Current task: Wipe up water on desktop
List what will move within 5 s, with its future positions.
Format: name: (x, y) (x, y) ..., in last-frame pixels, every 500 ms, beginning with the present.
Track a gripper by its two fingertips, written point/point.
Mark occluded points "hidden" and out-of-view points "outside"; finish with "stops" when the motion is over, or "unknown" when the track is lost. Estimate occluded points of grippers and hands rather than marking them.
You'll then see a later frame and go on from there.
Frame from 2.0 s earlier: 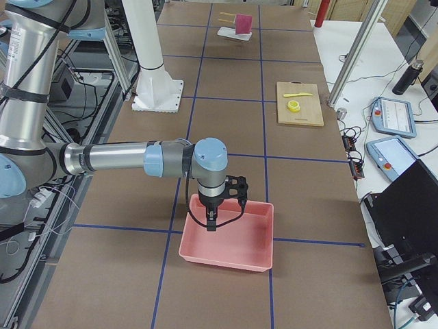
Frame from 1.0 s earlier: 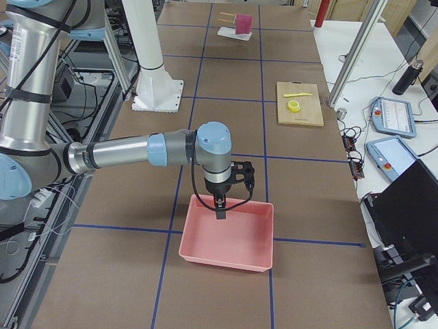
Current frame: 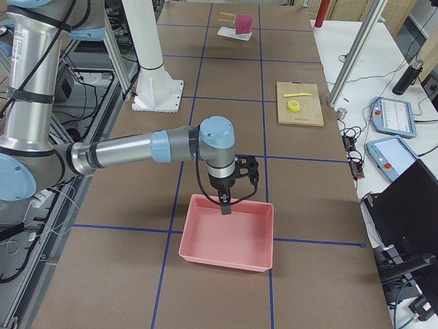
pink cloth: (243, 24) (243, 24) (243, 24) (243, 24) (243, 24) (243, 24) (243, 24) (243, 24) (243, 23) (252, 20) (265, 16)
robot's left gripper: outside outside outside (261, 2)/(258, 6) (253, 12)/(250, 16) (250, 16)/(248, 18) (249, 17)/(249, 18) (249, 17)/(249, 17) (248, 17)/(248, 17) (256, 11)/(256, 11) (268, 6)/(269, 6)
robot's right gripper: (224, 189)/(227, 212) (225, 189)/(228, 212) (227, 187)/(230, 209) (228, 187)/(232, 209) (228, 187)/(231, 210) (228, 187)/(231, 210) (227, 187)/(231, 210) (228, 187)/(231, 210) (228, 186)/(232, 209) (230, 180)/(234, 202) (237, 161)/(244, 182)

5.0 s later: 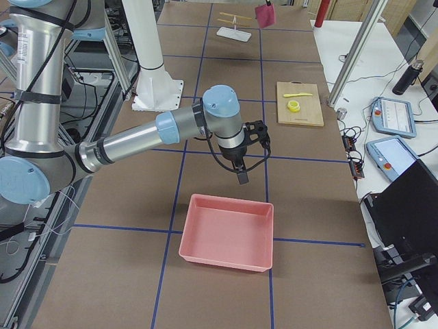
pink cloth: (265, 16) (268, 30) (269, 44) (270, 58) (268, 63) (264, 68) (256, 70) (248, 72) (248, 71) (248, 70) (245, 77)
robot's left gripper: (268, 6)/(269, 6) (271, 18)/(271, 18) (272, 35)/(273, 35) (273, 49)/(273, 49) (272, 56)/(272, 56) (266, 57)/(266, 57) (253, 62)/(254, 62) (252, 62)/(252, 62) (251, 63)/(252, 62) (251, 60)/(251, 60) (251, 57)/(251, 56)
robot's right gripper: (237, 161)/(244, 182) (245, 139)/(254, 157) (251, 121)/(260, 137) (254, 101)/(262, 114) (243, 88)/(252, 97) (239, 86)/(247, 93) (239, 85)/(245, 91) (241, 87)/(243, 89) stops

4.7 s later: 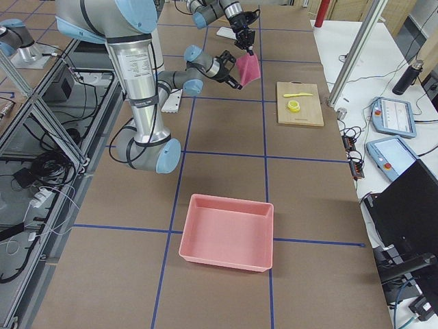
pink cloth: (248, 69) (243, 84) (238, 98) (241, 101) (249, 102) (257, 102) (250, 115) (244, 121) (242, 113) (240, 105) (236, 106)
robot's left gripper: (250, 57)/(251, 57) (252, 56)/(252, 55) (251, 56)/(256, 53) (256, 48)/(260, 47) (263, 31)/(261, 38) outside/(263, 7) outside outside stops
robot's right gripper: (241, 88)/(241, 88) (241, 87)/(241, 87) (241, 84)/(241, 84) (245, 78)/(245, 78) (256, 76)/(256, 76) (263, 82)/(263, 82) (255, 97)/(255, 97) (242, 120)/(242, 120) (234, 115)/(234, 115) (238, 92)/(238, 92) (227, 81)/(227, 81)

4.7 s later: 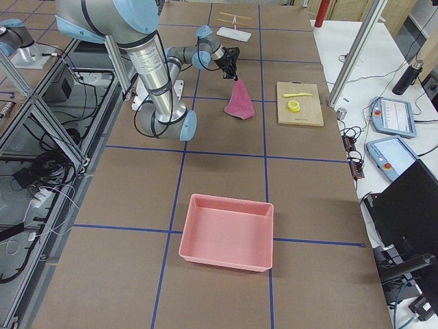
pink cloth: (240, 102) (233, 109) (226, 116) (224, 119) (228, 115) (230, 113) (223, 113) (224, 122) (236, 124) (247, 123) (256, 120)
robot's right gripper: (237, 82)/(237, 82) (219, 89)/(219, 89) (212, 113)/(212, 113) (224, 134)/(224, 134) (243, 120)/(243, 120) (238, 95)/(238, 95) (221, 96)/(221, 96) (224, 123)/(224, 124) (248, 127)/(248, 127) (261, 105)/(261, 105) (263, 92)/(263, 92)

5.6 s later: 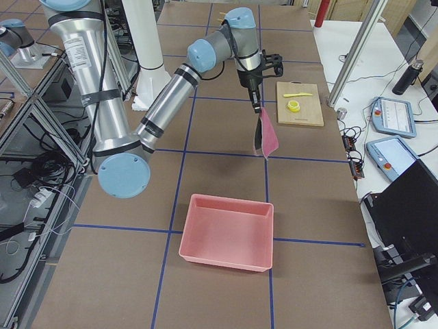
pink cloth: (265, 135) (238, 165) (212, 196) (203, 209) (201, 215) (200, 222) (204, 236) stops
robot's right gripper: (258, 114)/(258, 114) (228, 159)/(228, 159) (199, 184)/(199, 184) (192, 197)/(192, 197) (191, 202)/(191, 202) (191, 201)/(192, 201) (195, 191)/(198, 199) (205, 170)/(209, 193) (225, 186)/(228, 209) (231, 204)/(231, 227) (230, 212)/(230, 235)

